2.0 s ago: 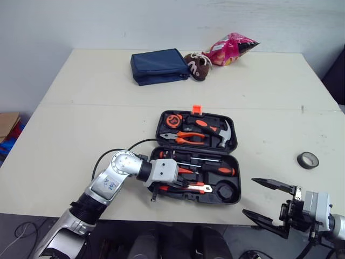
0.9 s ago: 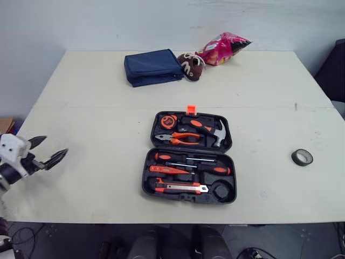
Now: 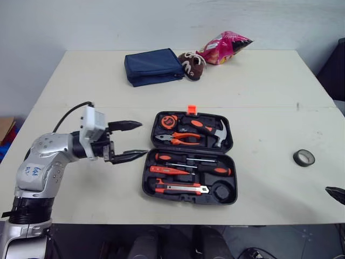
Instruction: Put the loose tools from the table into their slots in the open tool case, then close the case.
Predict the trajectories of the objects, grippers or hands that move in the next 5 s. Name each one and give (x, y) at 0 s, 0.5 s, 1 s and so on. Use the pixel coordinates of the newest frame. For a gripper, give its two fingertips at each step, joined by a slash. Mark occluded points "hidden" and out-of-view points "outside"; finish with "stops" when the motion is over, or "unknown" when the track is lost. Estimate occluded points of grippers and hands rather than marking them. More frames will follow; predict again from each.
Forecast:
black tape roll: (305, 158) (305, 158) (305, 158) (307, 159) (263, 169) (218, 192) (225, 188) (226, 190) stops
left gripper: (143, 124)/(148, 151) (189, 135)/(190, 172) (188, 135)/(190, 170) (189, 134)/(191, 170) (186, 140)/(186, 177) (182, 142)/(183, 179) (183, 144)/(183, 180) (182, 143)/(182, 178) (178, 141)/(178, 176) (175, 141)/(175, 175) (160, 141)/(160, 159)
right gripper: (342, 173)/(325, 188) (316, 162)/(299, 176) (308, 158)/(292, 172) (303, 159)/(294, 163) (260, 172)/(255, 179) (217, 196)/(213, 206) (223, 193)/(219, 201) (225, 192)/(226, 205) (221, 190)/(226, 205) (218, 194)/(219, 200) (237, 178)/(237, 181)

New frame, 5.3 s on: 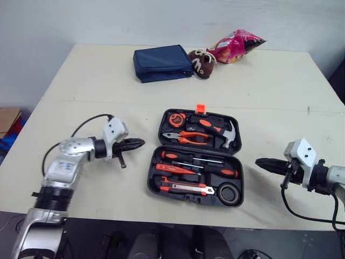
black tape roll: (227, 192) (227, 192) (225, 180) (226, 180) (226, 181) (228, 178) (228, 169) (228, 163) (231, 166) hidden hidden
black tool case with orange latch: (197, 158) (195, 158) (194, 148) (195, 148) (195, 148) (196, 145) (199, 133) (204, 129) (205, 147) (203, 152) (198, 152)
left gripper: (145, 141)/(145, 143) (162, 144)/(162, 147) (163, 138)/(163, 141) (164, 132)/(164, 135) (166, 126)/(165, 130) (166, 122)/(165, 125) (164, 111)/(164, 114) (159, 108)/(162, 111) (148, 124)/(151, 127) (150, 123)/(151, 126) (168, 130)/(168, 132)
right gripper: (256, 161)/(256, 163) (230, 154)/(230, 156) (226, 145)/(226, 148) (226, 140)/(226, 142) (225, 134)/(226, 137) (226, 128)/(227, 131) (233, 118)/(232, 121) (245, 117)/(239, 121) (258, 148)/(247, 156) (254, 173)/(248, 182) (234, 159)/(233, 162)

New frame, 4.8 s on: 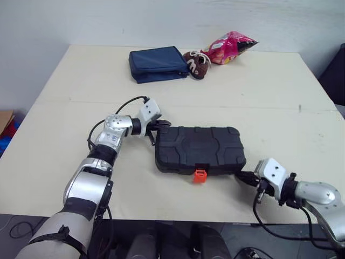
black tool case with orange latch: (200, 151) (196, 152) (201, 154) (196, 152) (195, 149) (195, 149) (193, 149) (192, 150) (188, 150) (185, 149) (184, 148)
left gripper: (171, 123)/(171, 126) (163, 140)/(163, 142) (160, 146)/(160, 148) (164, 147)/(164, 149) (159, 125)/(160, 127) (202, 137)/(202, 139) (207, 140)/(207, 142) (206, 142)/(206, 144) (204, 142)/(204, 145) (180, 134)/(182, 141) (144, 120)/(150, 135)
right gripper: (234, 172)/(234, 175) (233, 140)/(232, 143) (249, 146)/(249, 148) (231, 148)/(230, 151) (240, 137)/(240, 139) (222, 150)/(222, 152) (225, 168)/(225, 170) (217, 164)/(216, 167) (208, 153)/(208, 156) (228, 145)/(223, 153) (264, 143)/(253, 161)

